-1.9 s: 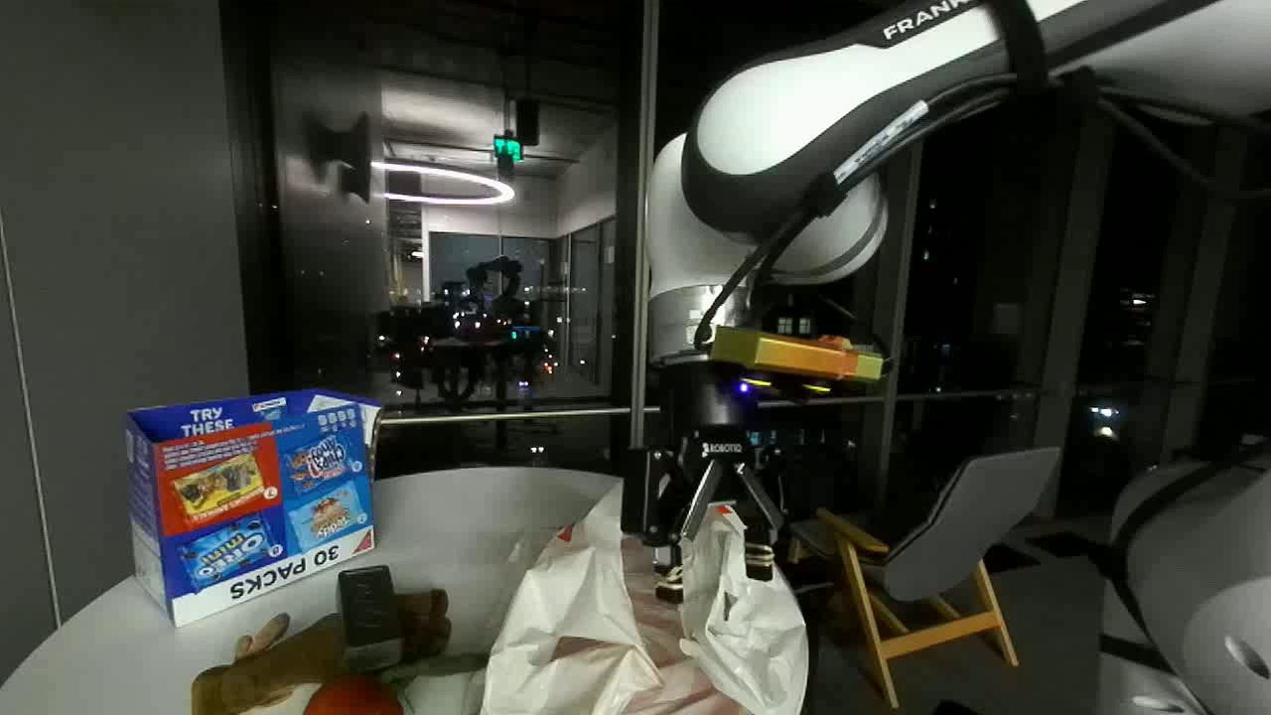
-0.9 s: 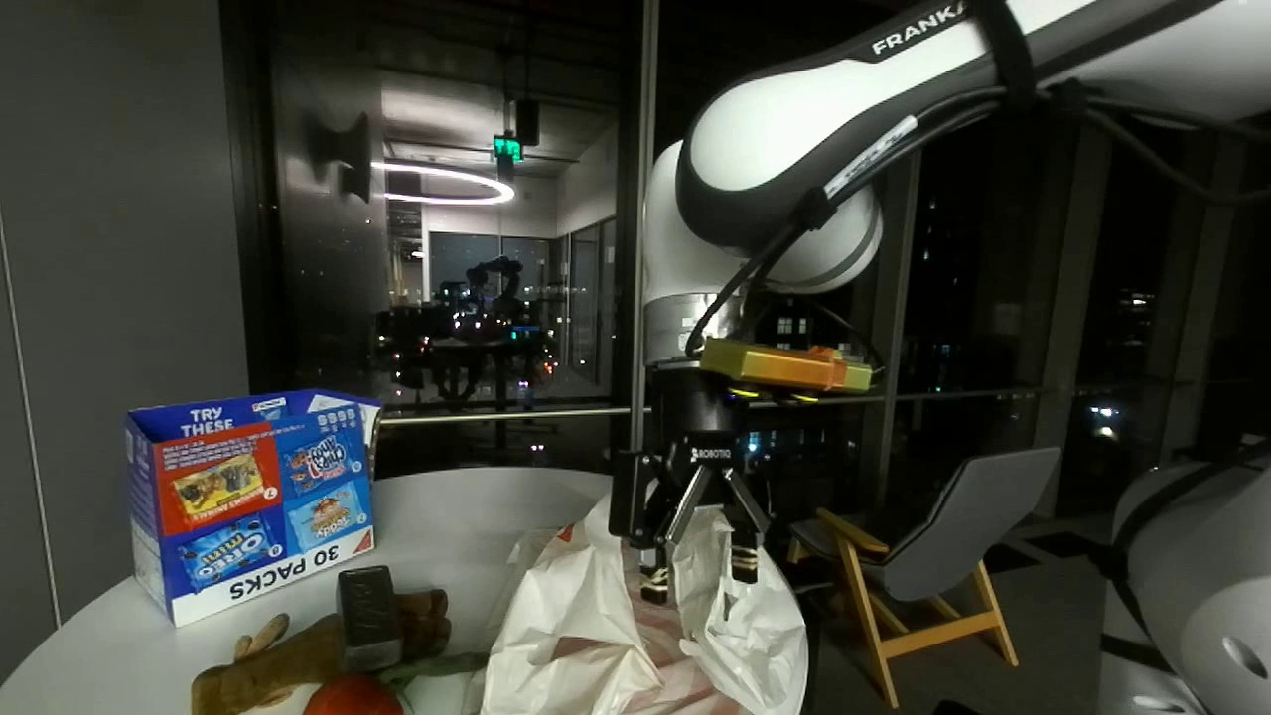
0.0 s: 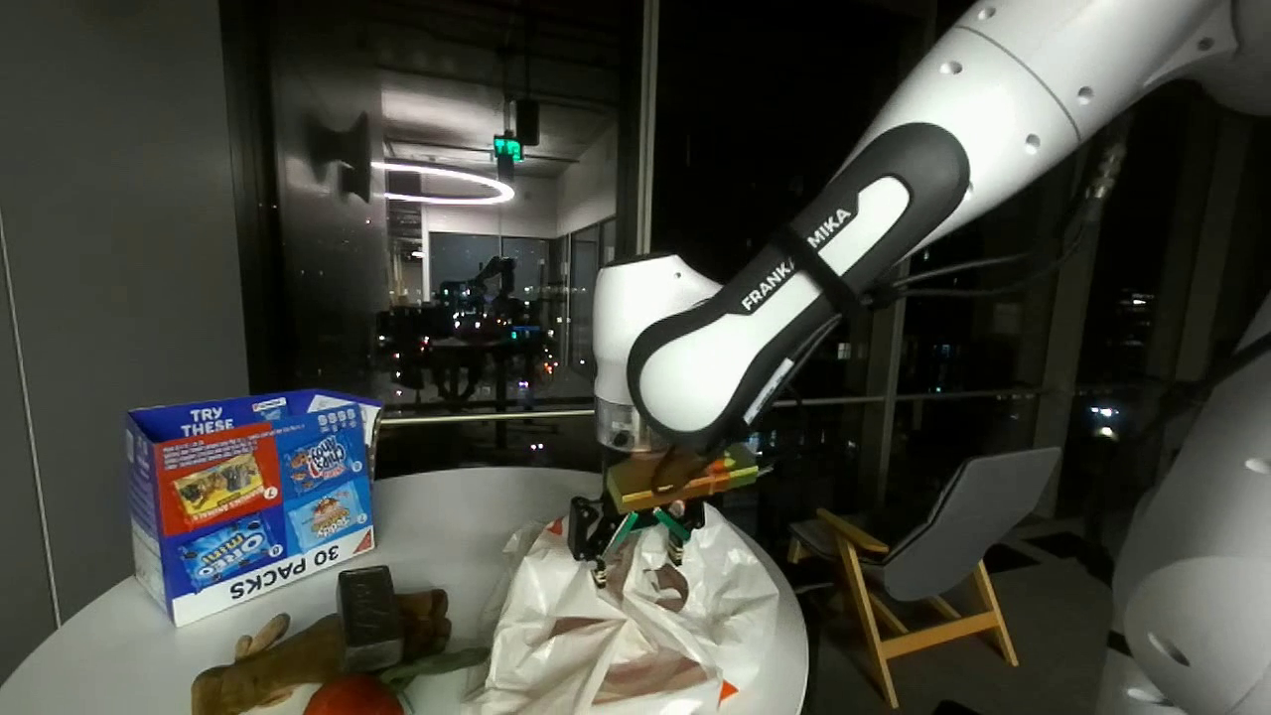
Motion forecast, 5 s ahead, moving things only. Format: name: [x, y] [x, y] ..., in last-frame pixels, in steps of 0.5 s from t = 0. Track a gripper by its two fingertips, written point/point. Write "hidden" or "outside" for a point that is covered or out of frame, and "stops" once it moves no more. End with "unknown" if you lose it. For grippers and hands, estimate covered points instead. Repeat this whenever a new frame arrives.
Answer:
white plastic bag: [628, 622] [603, 594] [588, 598] [590, 585] [590, 583] [590, 587] [590, 586] [590, 587] [590, 589] [588, 594] [596, 598]
gripper: [672, 559]/[603, 580] [635, 507]/[572, 531] [614, 525]/[547, 545] [664, 459]/[593, 488] [602, 465]/[528, 492] [574, 567]/[505, 600] [591, 560]/[525, 599] [614, 552]/[549, 590] [612, 561]/[558, 592] [581, 584]/[561, 594] [509, 595]/[504, 596]

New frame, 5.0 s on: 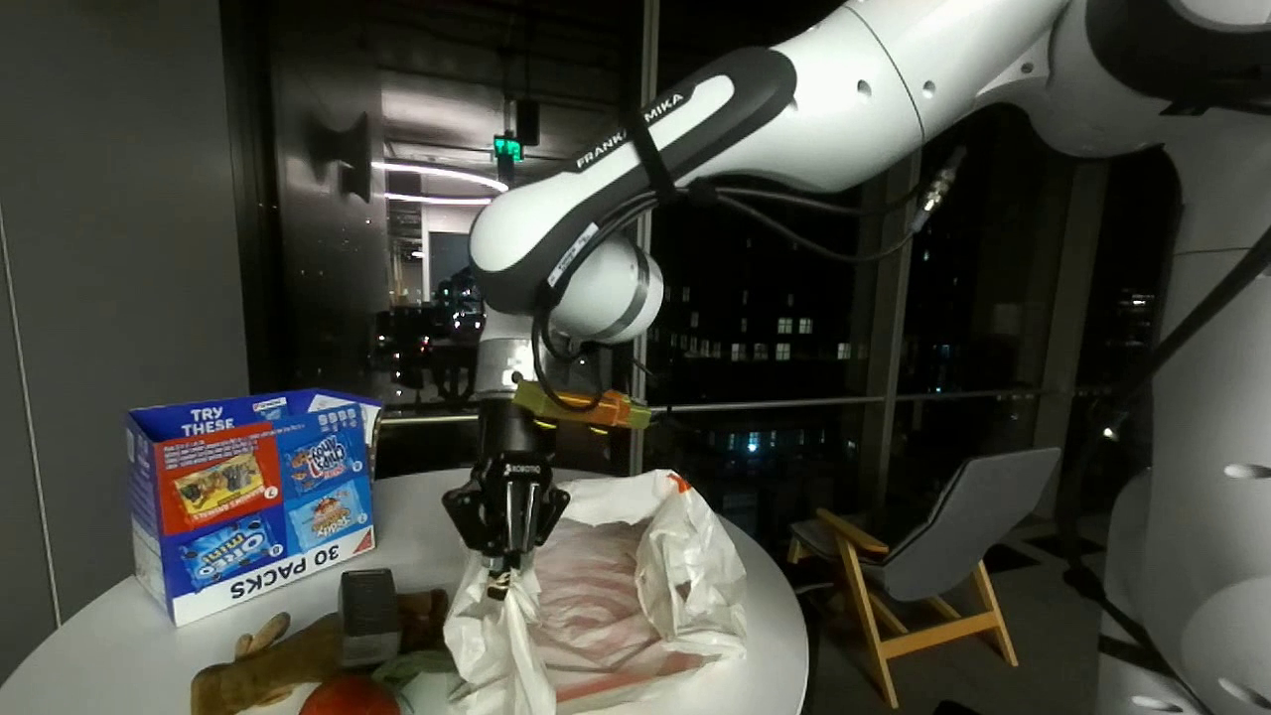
gripper: [509, 595]/[504, 596] [464, 591]/[458, 591] [480, 592]/[448, 594] [563, 547]/[500, 574] [570, 529]/[503, 562] [522, 565]/[459, 594] [481, 623]/[420, 679] [450, 632]/[384, 686] [400, 609]/[311, 654] [412, 598]/[337, 643] [396, 609]/[341, 645]

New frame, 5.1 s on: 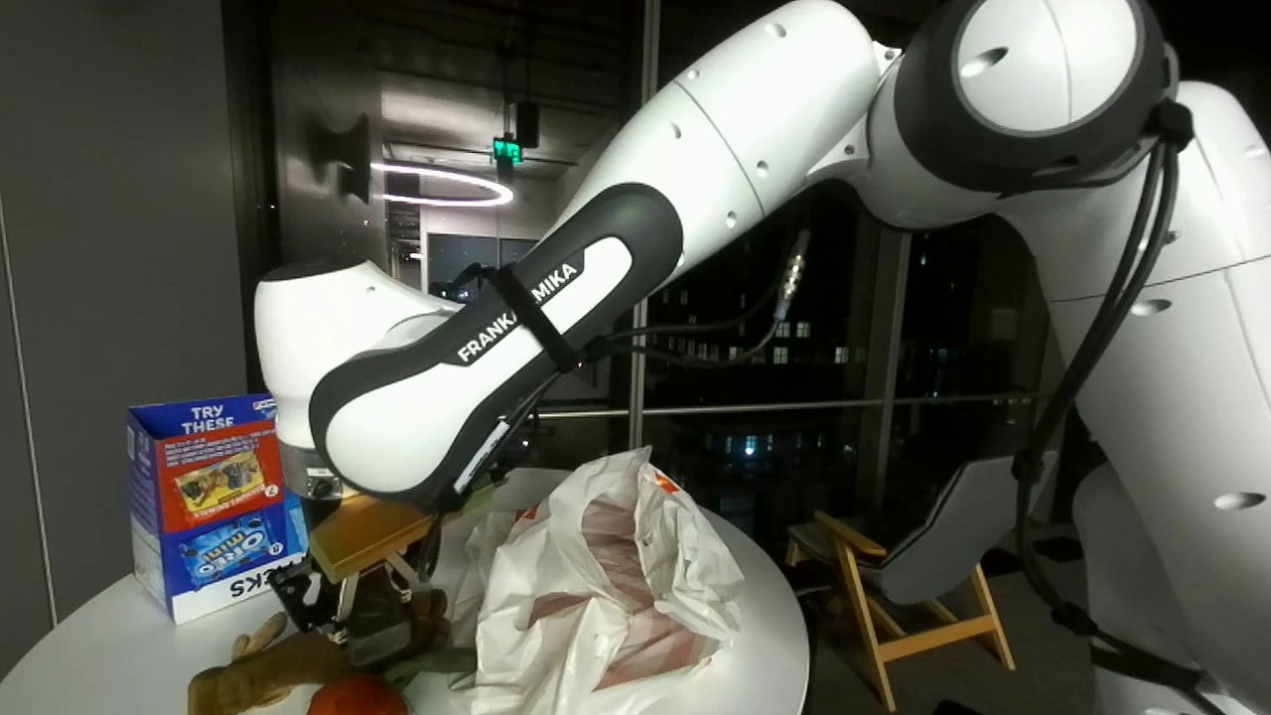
dark gray block: [377, 618] [472, 515] [586, 532] [626, 572] [651, 575] [639, 564] [622, 596] [620, 610] stops
gripper: [399, 600]/[343, 636] [501, 503]/[451, 530] [617, 528]/[568, 554] [662, 582]/[611, 608] [682, 571]/[636, 597] [672, 551]/[631, 576] [629, 544]/[561, 574] [628, 528]/[556, 567] [610, 529]/[534, 582] [564, 524]/[498, 577] [492, 567]/[429, 615]

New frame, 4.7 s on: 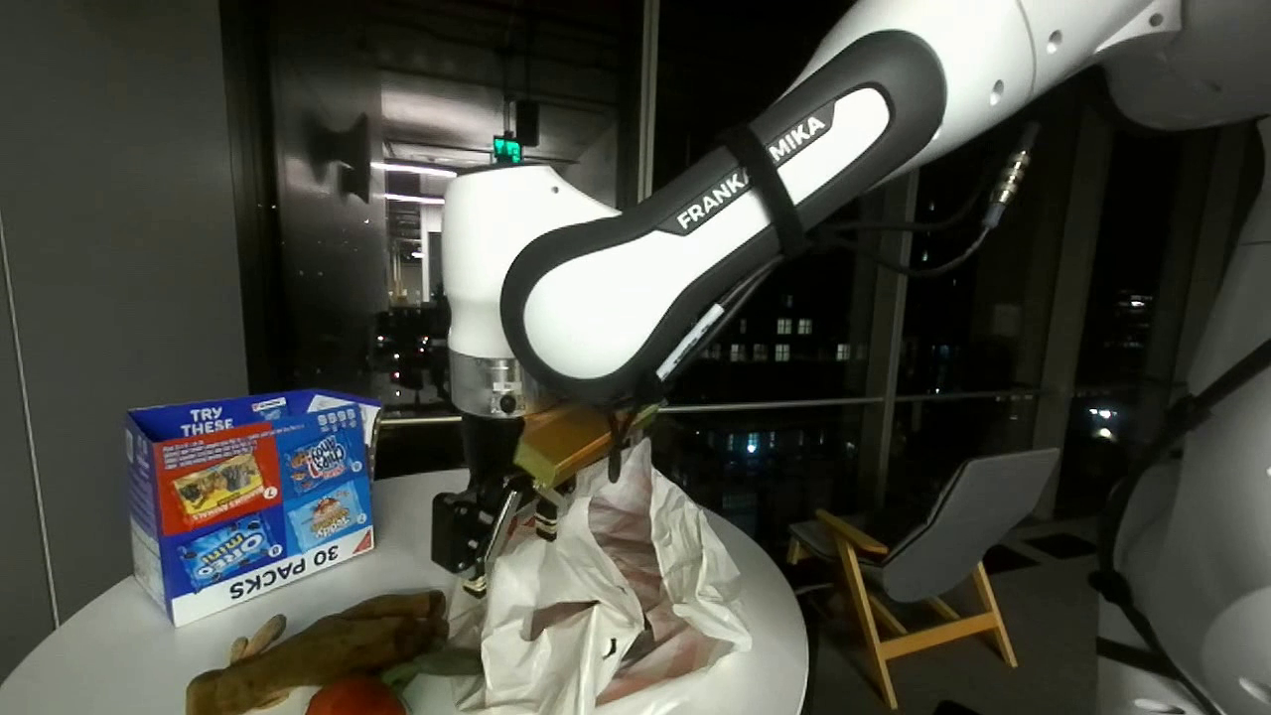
red plush radish with green leaves: [379, 699] [379, 699] [379, 699] [379, 699] [381, 699] [379, 678] [376, 642] [431, 536] [512, 472] [574, 476] [608, 516]
gripper: [543, 534]/[479, 586] [468, 591]/[404, 637] [388, 681]/outside [378, 690]/outside [382, 685]/outside [379, 699]/[373, 713] [372, 641]/[366, 649] [429, 511]/[422, 516] [514, 431]/[505, 434] [574, 456]/[565, 459] [600, 475]/[591, 477]

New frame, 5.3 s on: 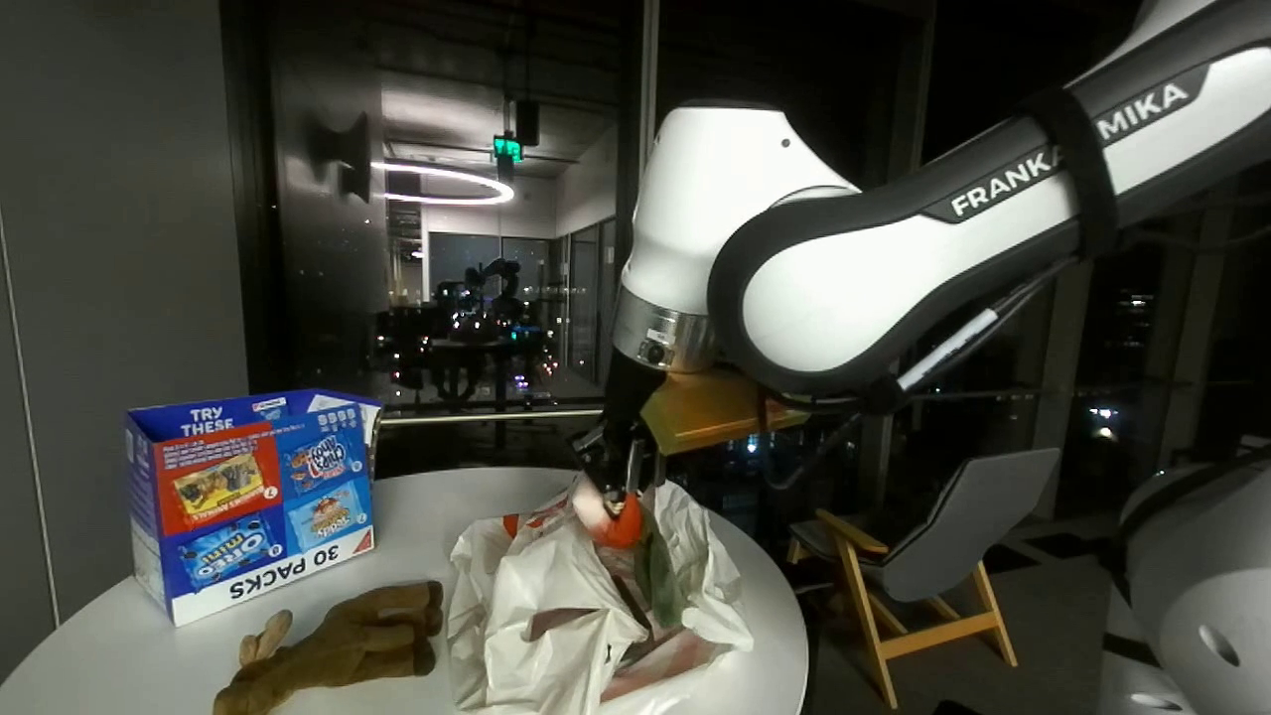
red plush radish with green leaves: [628, 540] [655, 584] [645, 588] [636, 573] [614, 612] stops
gripper: [622, 507]/[613, 509] [648, 556]/[639, 559] [629, 555]/[621, 557] [620, 542]/[611, 546] [608, 532]/[562, 554] [599, 492]/[530, 529] [508, 505]/[436, 551] [390, 575]/[321, 640] [327, 605]/[268, 666] [348, 592]/[298, 647] [359, 606]/[310, 659]

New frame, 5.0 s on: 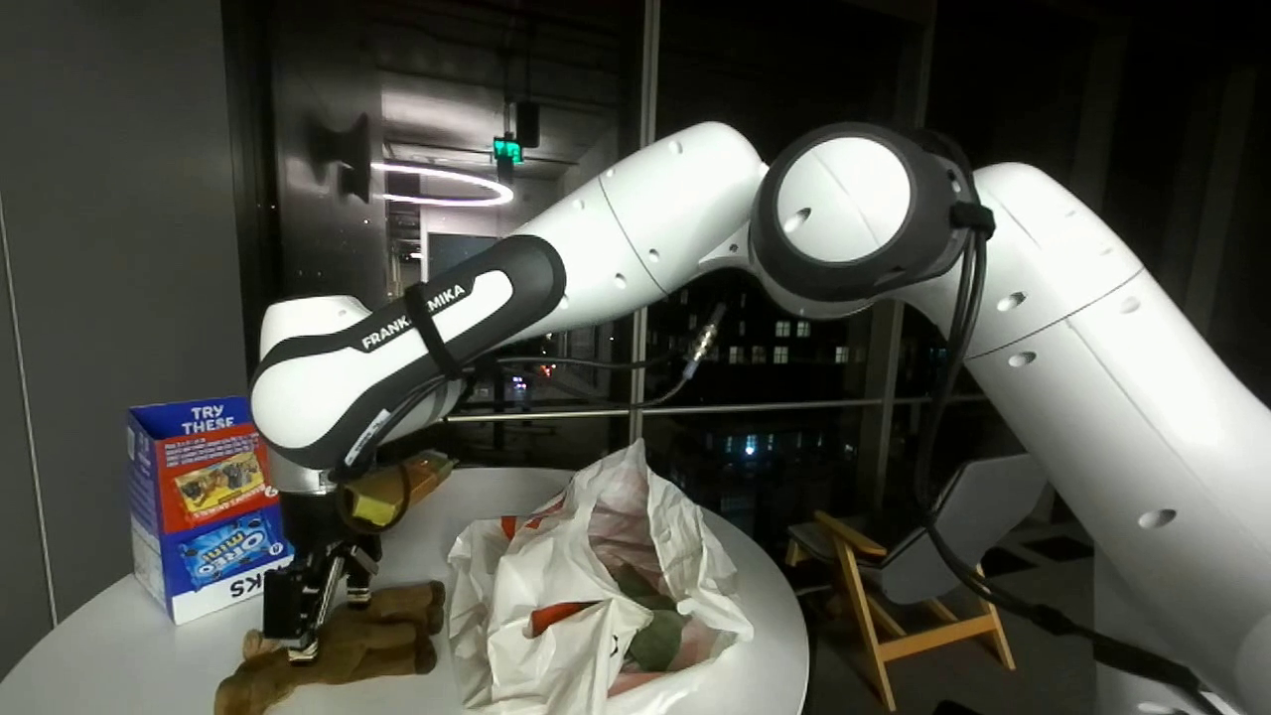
brown plush animal: [332, 646] [336, 645] [340, 644] [343, 587] [400, 512] [508, 496] [587, 529] [613, 563] [622, 559] [624, 553] [667, 573]
gripper: [359, 606]/[310, 659] [364, 624]/[327, 663] [345, 634]/[334, 646] [334, 585]/[325, 592] [393, 473]/[383, 479] [510, 464]/[500, 470] [585, 500]/[574, 506] [614, 535]/[604, 539] [627, 535]/[617, 537] [620, 525]/[610, 526] [671, 548]/[659, 550]

